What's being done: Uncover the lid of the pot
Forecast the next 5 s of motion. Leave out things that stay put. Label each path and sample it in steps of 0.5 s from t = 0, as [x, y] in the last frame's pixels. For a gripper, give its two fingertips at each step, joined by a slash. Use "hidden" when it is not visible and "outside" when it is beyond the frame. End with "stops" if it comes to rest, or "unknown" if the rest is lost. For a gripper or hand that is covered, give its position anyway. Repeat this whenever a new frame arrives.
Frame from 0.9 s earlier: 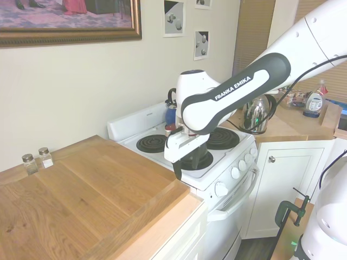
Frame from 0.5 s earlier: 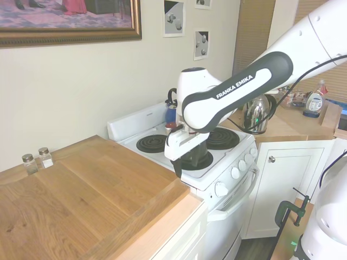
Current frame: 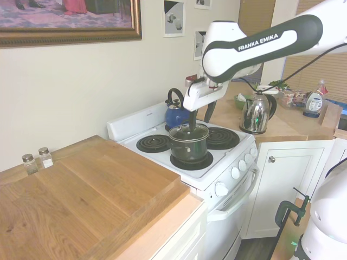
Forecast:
glass pot lid: [189, 132] [189, 132] [189, 132] [189, 132] [188, 132] [187, 132] [187, 118] [163, 141] [140, 168] [122, 174] [119, 175]
robot gripper: [192, 131]/[206, 122] [188, 122]/[199, 117] [185, 126]/[195, 120] [185, 128]/[193, 122] [185, 127]/[191, 124] [185, 126]/[189, 124] [186, 111]/[190, 109] [160, 136]/[165, 133] [137, 163]/[141, 159] [119, 169]/[123, 165] [116, 170]/[121, 166]

